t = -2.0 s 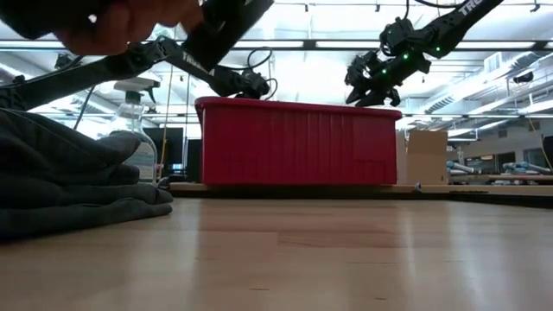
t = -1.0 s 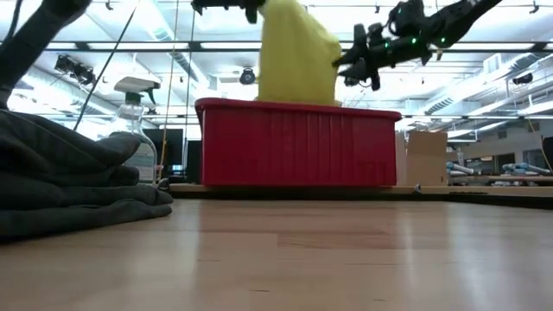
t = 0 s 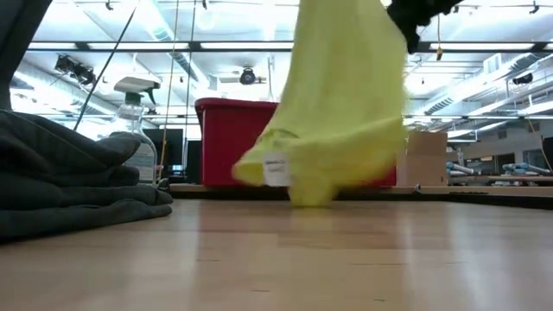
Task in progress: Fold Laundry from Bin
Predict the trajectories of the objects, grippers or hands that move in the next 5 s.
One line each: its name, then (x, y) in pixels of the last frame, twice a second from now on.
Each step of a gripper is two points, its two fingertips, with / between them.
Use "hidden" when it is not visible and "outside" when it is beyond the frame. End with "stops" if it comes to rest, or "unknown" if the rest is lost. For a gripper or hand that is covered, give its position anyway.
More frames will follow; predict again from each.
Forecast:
yellow shirt: (333, 108) (397, 155) (336, 116) (322, 133) (328, 171) (330, 186) (330, 186) (334, 186) (366, 184) (392, 184) (407, 186)
red plastic bin: (298, 143) (298, 143) (298, 143) (297, 144) (296, 144) (286, 147) (280, 149) stops
robot's left gripper: outside (357, 28)/(357, 28) outside (347, 63)/(361, 38) (293, 107)/(303, 93) (248, 124)/(256, 118) (253, 123)/(258, 112) (291, 149)/(301, 137) (289, 138)/(303, 124) (284, 143)/(296, 133) (282, 200)/(290, 195)
robot's right gripper: (369, 31)/(369, 42) (372, 36)/(373, 47) (371, 41)/(374, 51) (364, 55)/(368, 64) (341, 111)/(348, 117) (318, 122)/(326, 126) (339, 144)/(346, 152) (365, 160)/(366, 173) (421, 158)/(420, 159) (402, 121)/(397, 134) (372, 182)/(378, 187)

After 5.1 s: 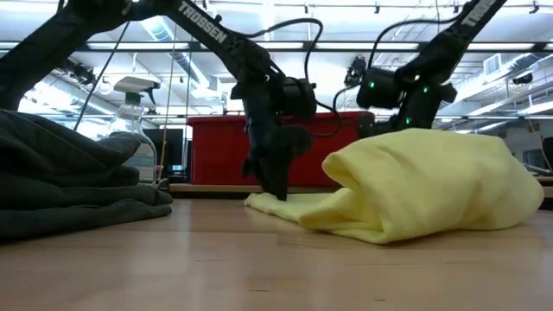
yellow shirt: (410, 187) (401, 181) (383, 178) (364, 170) (347, 168) (341, 177) (341, 180) (336, 180) (301, 180) (276, 180) (290, 180)
robot's left gripper: (277, 205)/(282, 202) (254, 204)/(255, 204) (276, 150)/(276, 150) (309, 80)/(309, 80) (287, 99)/(289, 98) (293, 124)/(306, 113) (321, 161)/(338, 148) (311, 180)/(313, 179) (197, 145)/(197, 145) (265, 134)/(274, 129) (325, 114)/(327, 110)
robot's right gripper: (379, 201)/(384, 204) (446, 137)/(447, 138) (406, 104)/(412, 118) (342, 111)/(344, 124) (321, 99)/(322, 110) (326, 118)/(333, 129) (383, 158)/(392, 163) (383, 176)/(390, 183) (363, 156)/(366, 167) (365, 200)/(369, 209) (391, 132)/(391, 149)

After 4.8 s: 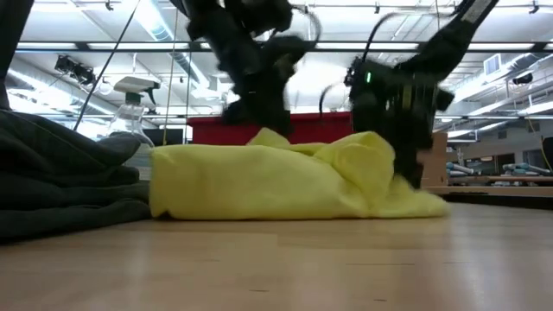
robot's left gripper: (287, 136)/(293, 131) (323, 85)/(323, 85) (284, 78)/(284, 78) (281, 110)/(286, 102) (316, 146)/(322, 137) (299, 135)/(300, 135) (267, 150)/(267, 149) (284, 174)/(292, 165) (306, 152)/(306, 151) (281, 148)/(281, 148) (282, 148)/(297, 134)
robot's right gripper: (389, 171)/(389, 186) (371, 122)/(374, 133) (375, 143)/(380, 152) (376, 134)/(380, 147) (340, 111)/(344, 122) (379, 152)/(385, 160) (379, 151)/(384, 159) (355, 142)/(361, 151) (353, 141)/(358, 150) (362, 144)/(366, 154) (372, 156)/(375, 163)

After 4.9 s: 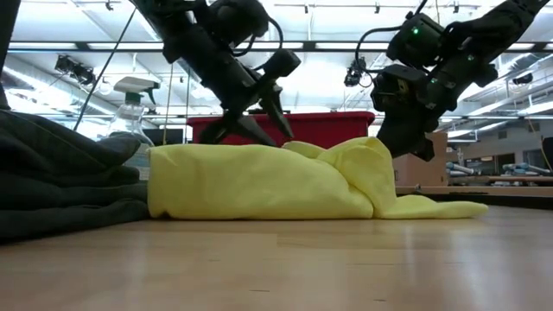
yellow shirt: (294, 181) (294, 181) (315, 175) (345, 169) (342, 176) (339, 177) (334, 160) (358, 141) (390, 122) (421, 103) (414, 99)
robot's left gripper: (280, 149)/(293, 137) (299, 174)/(313, 162) (322, 152)/(322, 152) (319, 113)/(319, 113) (287, 125)/(287, 125) (287, 125)/(287, 125) (272, 75)/(272, 75) outside outside outside outside
robot's right gripper: (371, 155)/(374, 162) (375, 159)/(378, 167) (373, 164)/(379, 171) (375, 156)/(381, 162) (389, 155)/(394, 167) (365, 184)/(372, 197) (395, 154)/(395, 155) outside outside outside outside

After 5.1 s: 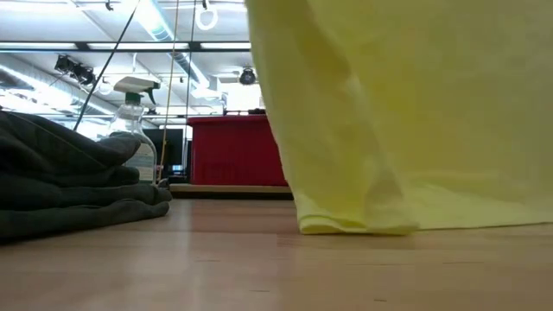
yellow shirt: (410, 99) (363, 125) (305, 171) (294, 191) (294, 193) (294, 194) (296, 196) (312, 183) (363, 140) (363, 233) (346, 235)
robot's left gripper: outside outside (184, 72)/(185, 72) (168, 122)/(169, 122) (167, 119)/(176, 117) (276, 87)/(287, 66) (296, 150)/(299, 135) (285, 192)/(283, 186) outside (279, 56)/(277, 31) (316, 130)/(323, 118)
robot's right gripper: outside outside (337, 96)/(338, 95) (328, 115)/(337, 121) (341, 139)/(348, 148) (400, 140)/(404, 155) (434, 185)/(436, 194) (484, 223)/(484, 227) outside (530, 218)/(530, 218) outside

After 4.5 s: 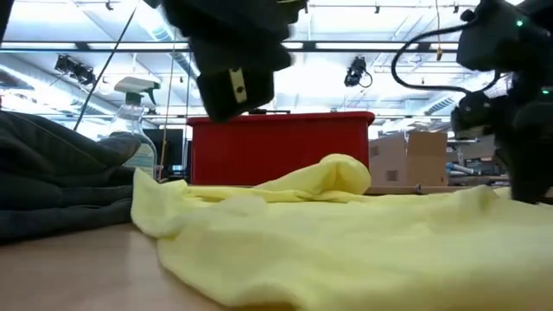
yellow shirt: (363, 233) (346, 235) (329, 237) (350, 224) (374, 208) (368, 201) (359, 191) (349, 181) (347, 178) (359, 185) (354, 192)
robot's left gripper: (279, 56)/(277, 31) (316, 130)/(323, 118) (287, 168)/(295, 163) (205, 191)/(211, 190) (208, 192)/(214, 192) (185, 210)/(188, 210) (255, 117)/(255, 116) (284, 132)/(284, 131) (277, 123)/(278, 123) (255, 121)/(254, 110) (312, 157)/(315, 142)
robot's right gripper: (530, 218)/(530, 218) outside (474, 176)/(475, 177) (442, 221)/(442, 221) (401, 162)/(401, 162) (450, 206)/(450, 206) outside (474, 179)/(474, 180) (466, 183)/(466, 183) (476, 179)/(477, 179) (450, 181)/(450, 182)

